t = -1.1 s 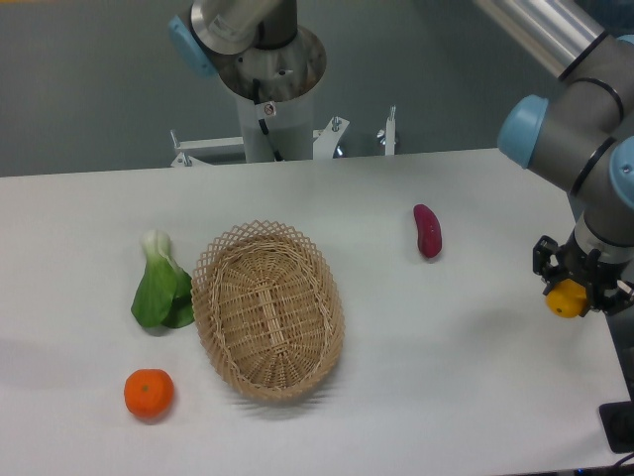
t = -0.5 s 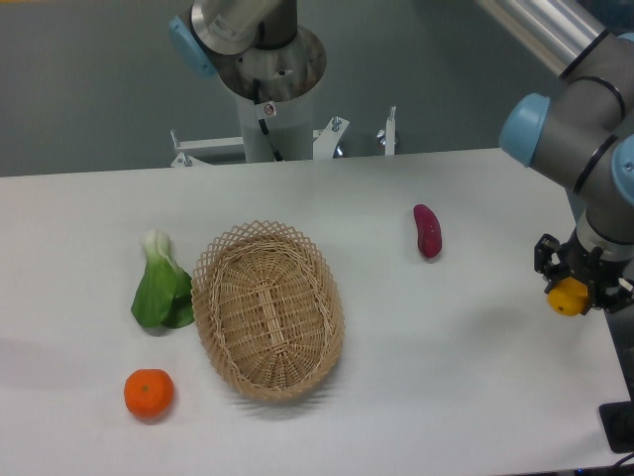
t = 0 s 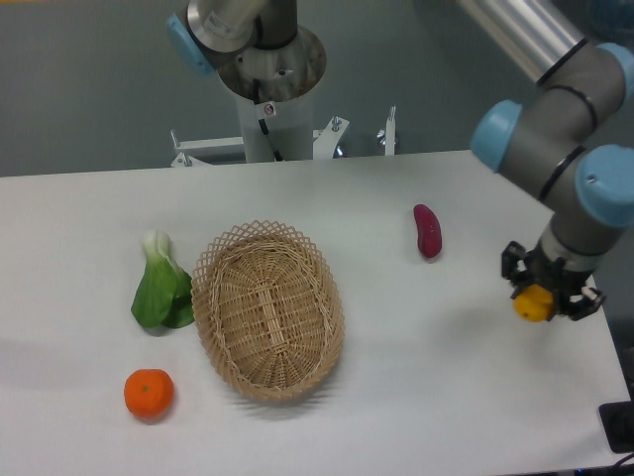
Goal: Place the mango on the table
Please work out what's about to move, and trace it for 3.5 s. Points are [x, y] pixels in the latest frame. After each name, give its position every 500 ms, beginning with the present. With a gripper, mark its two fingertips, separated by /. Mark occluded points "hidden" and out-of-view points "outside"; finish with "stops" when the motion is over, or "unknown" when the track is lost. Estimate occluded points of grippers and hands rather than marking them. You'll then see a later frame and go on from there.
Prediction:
yellow mango: [540, 295] [473, 292] [406, 282] [375, 259] [362, 258] stops
gripper: [546, 309]/[523, 295] [458, 308]/[439, 293] [396, 300]/[380, 284] [364, 276]/[350, 256] [365, 276]/[341, 235] [401, 282]/[370, 242] [474, 309]/[431, 271] [559, 308]/[507, 274]

